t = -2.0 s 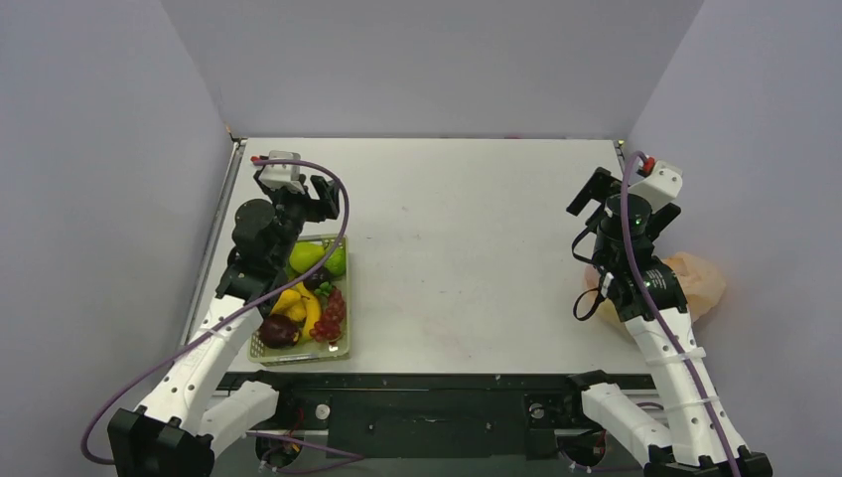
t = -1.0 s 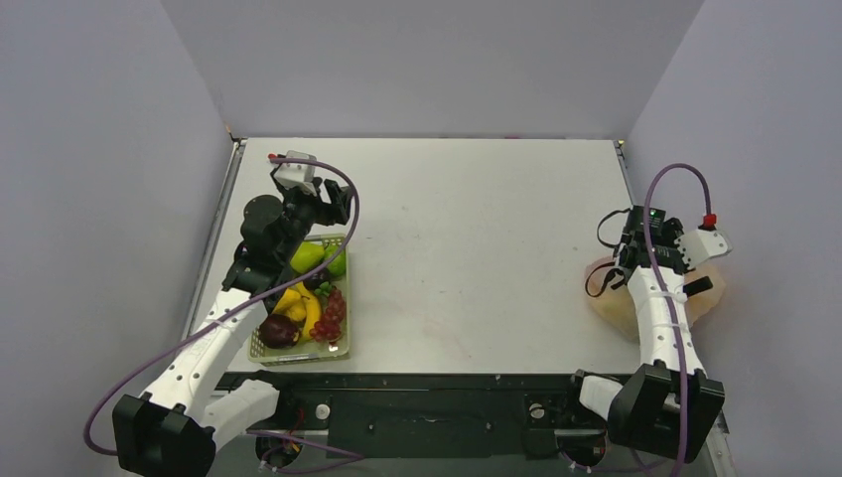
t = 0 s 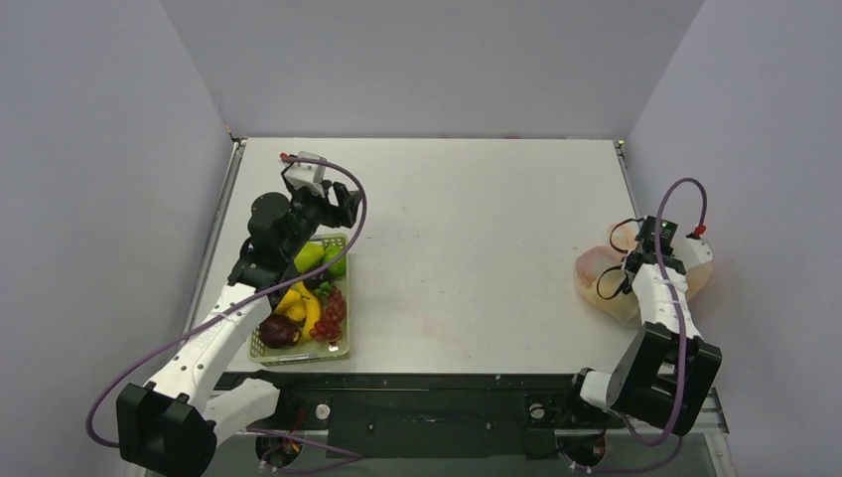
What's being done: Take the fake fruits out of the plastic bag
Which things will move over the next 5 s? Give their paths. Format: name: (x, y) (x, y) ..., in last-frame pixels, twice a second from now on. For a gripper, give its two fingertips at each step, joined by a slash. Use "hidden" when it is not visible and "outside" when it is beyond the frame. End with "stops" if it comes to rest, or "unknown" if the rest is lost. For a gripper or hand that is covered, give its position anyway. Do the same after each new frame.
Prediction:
translucent orange plastic bag: (641, 274) (539, 262) (470, 280) (457, 295) (455, 297) (455, 298) (455, 298) (451, 300) (451, 298) (458, 289) (465, 281)
yellow fake fruit: hidden (529, 294) (489, 317) (482, 333) (480, 331) (480, 334) (480, 337) (474, 345) hidden hidden (482, 329)
red fake fruit: (593, 266) (509, 267) (448, 299) (436, 322) (433, 324) (433, 324) (432, 325) (426, 334) (433, 343) (435, 327) (437, 312)
robot's left gripper: (331, 182)/(361, 191) (339, 182)/(367, 191) (375, 193)/(392, 199) (413, 208)/(435, 221) (447, 249)/(458, 256) (455, 259)/(456, 260) (455, 258)/(456, 259) (442, 244)/(443, 245) (432, 241)/(436, 243) (417, 240)/(438, 252) (395, 276)/(420, 281)
robot's right gripper: (637, 273)/(638, 275) (546, 255)/(548, 256) (474, 276)/(477, 275) (458, 295)/(467, 293) (478, 282)/(487, 281) (468, 292)/(476, 290) (460, 285)/(471, 283) (452, 308)/(454, 307) (462, 312)/(464, 311) (479, 282)/(481, 281) (475, 295)/(477, 295)

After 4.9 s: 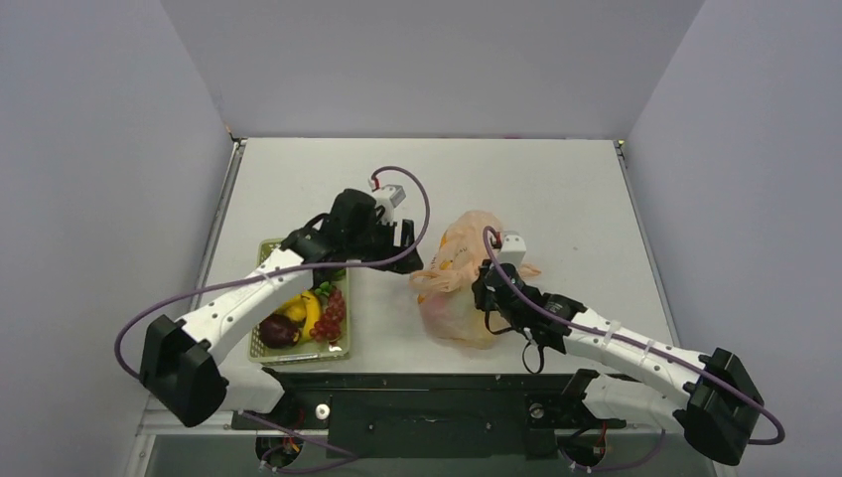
translucent orange plastic bag: (464, 281) (468, 286) (470, 289) (471, 290) (472, 291) (473, 294) (474, 297) (476, 296) (479, 297) (471, 302) (471, 301)
yellow fake fruit: (482, 328) (482, 335) (482, 338) (482, 339) (482, 339) (483, 341) (479, 346) (464, 349) stops
red fake fruit: (437, 311) (438, 319) (437, 322) (437, 321) (437, 322) (438, 325) (439, 329) hidden hidden (425, 318) (425, 318)
robot's left gripper: (397, 260)/(422, 266) (422, 298)/(443, 298) (448, 284)/(475, 286) (465, 282)/(491, 286) (467, 283)/(485, 285) (475, 293)/(478, 293) (472, 301)/(474, 301) (440, 305)/(442, 306) (448, 301)/(470, 310) (469, 283)/(495, 299) (459, 294)/(467, 300)
robot's right gripper: (473, 286)/(476, 285) (463, 302)/(474, 302) (512, 273)/(534, 280) (496, 278)/(523, 285) (494, 279)/(519, 285) (488, 279)/(504, 286) (490, 285)/(493, 286) (531, 270)/(534, 271) (533, 278)/(536, 279) (525, 282)/(528, 283) (521, 284)/(523, 284)

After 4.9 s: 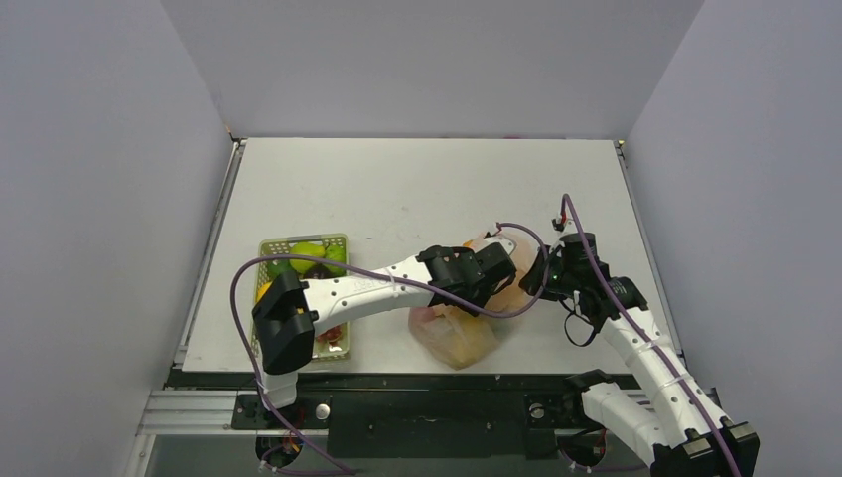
translucent orange plastic bag: (471, 302) (472, 300) (470, 298) (469, 298) (469, 297) (469, 296) (468, 293) (468, 295) (468, 297) (470, 295) (467, 276)
robot's left gripper: (457, 293)/(472, 303) (451, 298)/(453, 299) (458, 281)/(460, 281) (461, 277)/(462, 277) (456, 275)/(457, 274) (454, 275)/(455, 274) (446, 267)/(447, 266) (453, 276)/(458, 275) (468, 241)/(497, 262) (485, 259)/(493, 270) (461, 241)/(463, 242)
robot's right gripper: (522, 283)/(524, 284) (525, 283)/(528, 283) (515, 284)/(519, 287) (507, 269)/(539, 268) (474, 310)/(490, 280) (489, 273)/(494, 265) (508, 257)/(511, 256) (526, 255)/(527, 257) (526, 252)/(528, 253) (526, 251)/(528, 252) (549, 226)/(551, 228)

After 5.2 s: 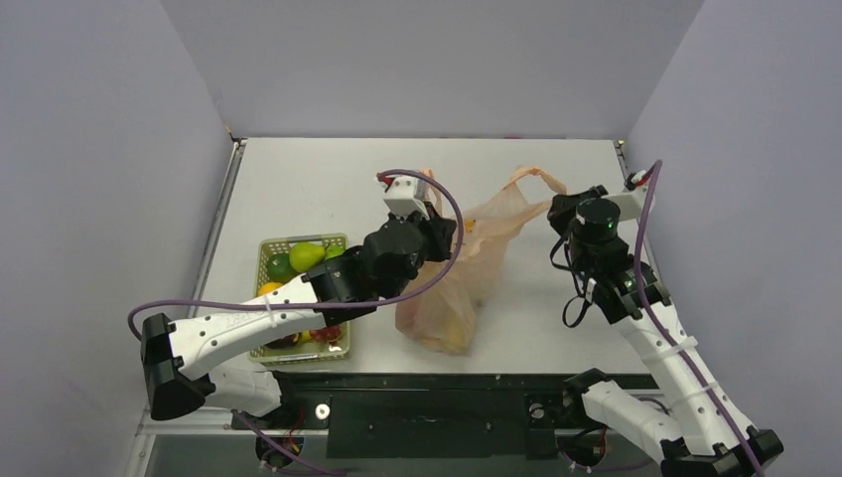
translucent orange plastic bag: (464, 268) (471, 247) (468, 254) (463, 259) (466, 256) (478, 240) (503, 222) (514, 236) (504, 258) (501, 264) (503, 265)
yellow fake fruit: (453, 332) (441, 302) (443, 306) (446, 309) (444, 305) (443, 294) (463, 279) (477, 281) (466, 293) stops
red fake fruit: (413, 311) (413, 277) (412, 280) (411, 281) (410, 282) hidden hidden hidden (454, 250) stops
green fake grapes: hidden hidden hidden (455, 261) (455, 261) hidden (492, 274) hidden (492, 261) stops
robot's left gripper: (452, 221)/(454, 221) (463, 212)/(468, 212) (452, 224)/(475, 223) (441, 218)/(456, 217) (440, 219)/(442, 219) (415, 202)/(417, 202) (415, 159)/(417, 158) (448, 163)/(450, 163) (419, 216)/(434, 215) (414, 257)/(432, 262) (430, 267)/(455, 259)
robot's right gripper: (559, 197)/(561, 199) (565, 187)/(568, 189) (563, 219)/(566, 220) (516, 225)/(542, 225) (499, 199)/(513, 193) (592, 147)/(595, 148) (635, 153)/(638, 155) (640, 159)/(644, 161) (602, 226)/(629, 237) (594, 239)/(639, 253) (575, 265)/(609, 293)

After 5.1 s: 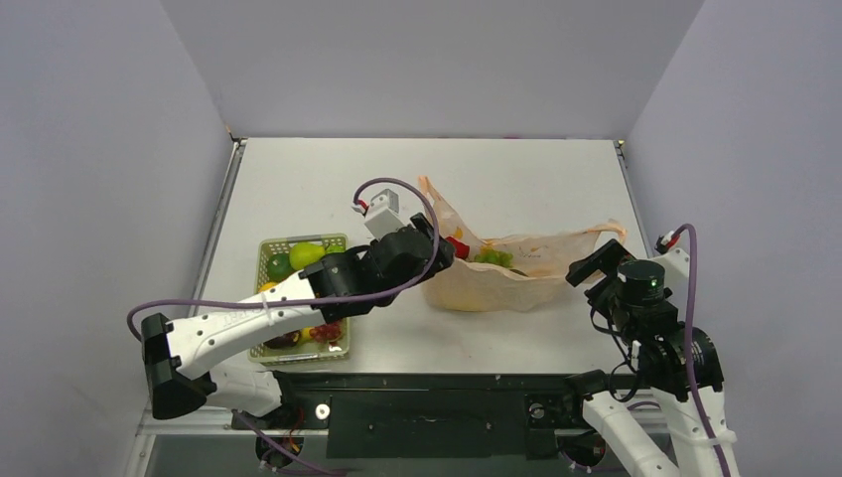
translucent orange plastic bag: (504, 265) (504, 266) (508, 230) (505, 226) (493, 259) (489, 263) (489, 265) (489, 267) (490, 267) (493, 264) (486, 260)
yellow fake fruit: (463, 296) (463, 296) (470, 263) (469, 251) (461, 264) stops
robot's left gripper: (428, 259)/(452, 247) (425, 247)/(444, 234) (437, 195)/(439, 194) (449, 177)/(450, 176) (399, 267)/(404, 265) (367, 275)/(380, 277) (389, 187)/(408, 197) (429, 205)/(444, 216) (411, 226)/(430, 241) (409, 232)/(418, 240) (387, 230)/(389, 231)
robot's right gripper: (573, 265)/(606, 294) (558, 274)/(584, 297) (565, 231)/(567, 234) (572, 211)/(574, 212) (532, 308)/(540, 312) (553, 313)/(591, 317) (528, 286)/(569, 277) (498, 286)/(539, 263) (496, 312)/(535, 288) (521, 293)/(545, 283) (575, 243)/(578, 243)

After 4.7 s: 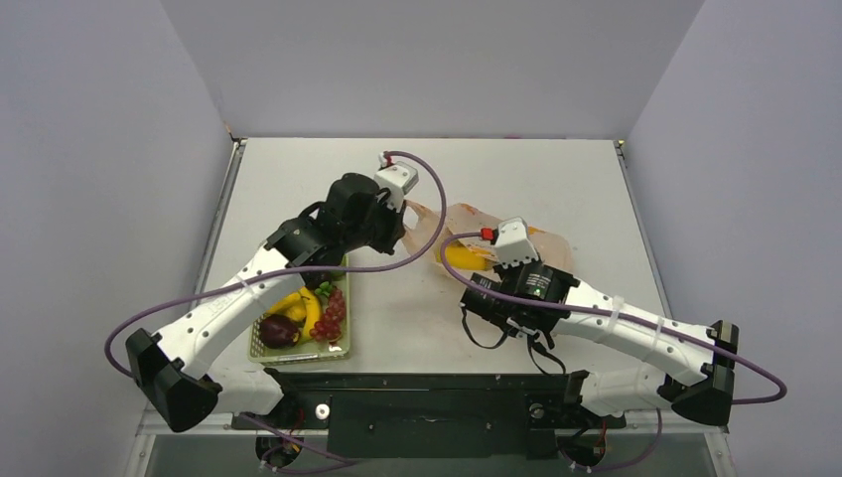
translucent orange plastic bag: (491, 260) (483, 261) (475, 263) (470, 263) (467, 263) (466, 269) (481, 286) (484, 287) (488, 289) (492, 291) (495, 293)
yellow fake fruit: (464, 258) (463, 262) (461, 267) (463, 269) (470, 268) (473, 272) (463, 279) (464, 277) (471, 279) (478, 281) (485, 282)
robot's left gripper: (402, 230)/(404, 231) (376, 237)/(378, 237) (358, 262)/(372, 264) (407, 307)/(415, 312) (466, 273)/(472, 275) (477, 315)/(479, 315) (468, 339)/(470, 340) (485, 336)/(492, 339) (489, 340)/(497, 343) (507, 312)/(521, 318) (490, 303)/(521, 311)
robot's right gripper: (541, 273)/(545, 272) (576, 236)/(579, 237) (524, 280)/(527, 281) (530, 250)/(533, 251) (541, 243)/(544, 243) (548, 256)/(551, 257) (530, 300)/(557, 304) (508, 323)/(544, 322) (543, 329)/(545, 329) (546, 330)/(549, 330) (540, 326)/(543, 326)

